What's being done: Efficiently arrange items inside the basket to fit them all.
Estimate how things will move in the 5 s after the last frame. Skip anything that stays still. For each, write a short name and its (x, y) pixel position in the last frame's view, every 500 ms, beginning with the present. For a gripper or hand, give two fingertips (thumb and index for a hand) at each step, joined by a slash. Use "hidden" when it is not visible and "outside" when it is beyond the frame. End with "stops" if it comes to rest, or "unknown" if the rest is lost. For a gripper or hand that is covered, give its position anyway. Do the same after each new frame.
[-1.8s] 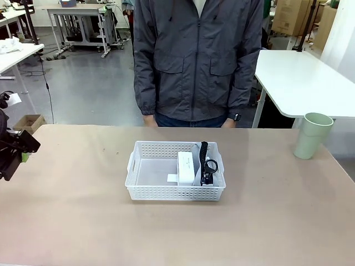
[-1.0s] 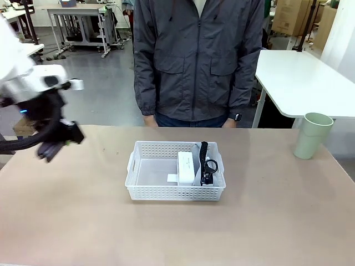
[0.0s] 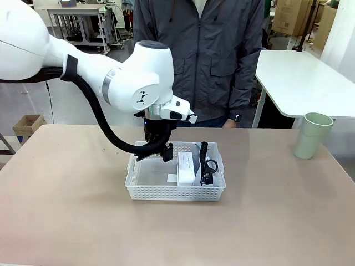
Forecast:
black stapler: (151, 152) (152, 161) (153, 167) (154, 167) (157, 171) (158, 172) (158, 172) (158, 173) (158, 172) (159, 169) (167, 170)
hand on the left: (157, 131)/(154, 139) outside outside outside outside outside outside (160, 130)/(161, 138) (148, 158)/(150, 169) (159, 156)/(152, 167) (167, 126)/(165, 132)
hand on the right: (221, 132)/(224, 140) (221, 132)/(224, 140) (221, 132)/(223, 140) (220, 132)/(223, 139) (220, 132)/(222, 139) (214, 126)/(216, 133) (204, 118)/(207, 123) (185, 133)/(189, 137) (157, 170)/(164, 176) (163, 149)/(169, 164) (196, 134)/(201, 143)
robot's left gripper: (159, 158)/(159, 158) (158, 168)/(158, 168) (159, 177)/(159, 177) (165, 180)/(154, 166) (165, 176)/(156, 163) (167, 170)/(156, 155) (144, 138)/(128, 127) (60, 98)/(53, 109) outside/(13, 120) (4, 93)/(19, 113) (2, 95)/(17, 115)

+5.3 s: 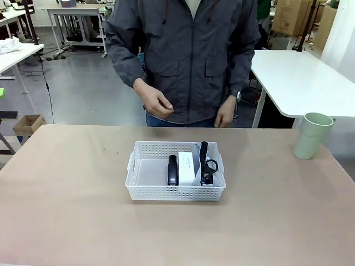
light green cup: (312, 135) (312, 135) (312, 135) (312, 135) (312, 135) (312, 135) (312, 135) (312, 135) (307, 134) (303, 133) (303, 133)
hand on the left: (171, 108)/(172, 111) (145, 130)/(142, 138) (135, 134)/(133, 141) (135, 135)/(132, 142) (138, 134)/(135, 141) (146, 132)/(143, 140) (151, 131)/(148, 138) stops
hand on the right: (216, 126)/(220, 131) (215, 132)/(217, 138) (206, 130)/(209, 137) (208, 132)/(211, 139) (211, 133)/(214, 140) (216, 134)/(219, 141) (219, 133)/(221, 140) stops
robot's right gripper: outside outside outside outside outside outside (338, 152)/(330, 163) (318, 153)/(312, 164) (309, 152)/(303, 162) (306, 144)/(299, 153) (298, 137)/(289, 145)

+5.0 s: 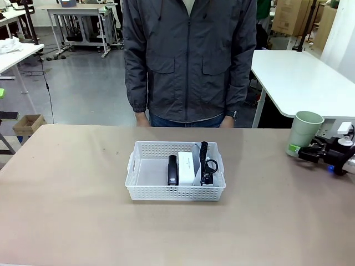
light green cup: (303, 133) (302, 132) (301, 133) (301, 135) (310, 132) (330, 123) (330, 122) (325, 123) (310, 118) (254, 114) (187, 146)
robot's right gripper: (298, 137)/(289, 145) (296, 135)/(287, 143) (301, 122)/(292, 130) (298, 125)/(291, 130) (305, 124)/(296, 132) (330, 111)/(320, 115) (324, 113)/(326, 106) (324, 115)/(325, 108) (302, 112)/(299, 106) (248, 105)/(227, 100) (189, 139)/(162, 134)

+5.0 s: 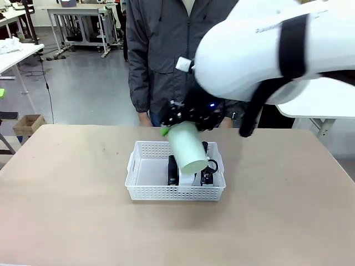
light green cup: (187, 146) (165, 145) (157, 146) (159, 151) (149, 156) (146, 162) (150, 166) (153, 169) stops
robot's right gripper: (189, 139)/(162, 134) (173, 135)/(147, 131) (170, 136)/(144, 133) (170, 148)/(145, 143) (161, 153)/(138, 148) (159, 161)/(135, 157) (164, 166)/(140, 162) (165, 168)/(142, 165) (165, 167)/(141, 164) (166, 167)/(141, 164) (172, 154)/(145, 151)

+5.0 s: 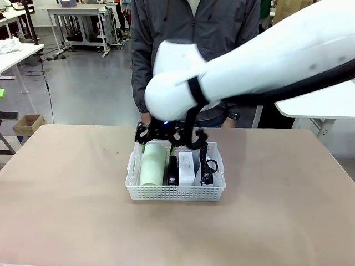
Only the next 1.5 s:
robot's right gripper: (172, 154)/(145, 151) (217, 133)/(198, 116) (283, 149)/(288, 122) (285, 152)/(291, 126)

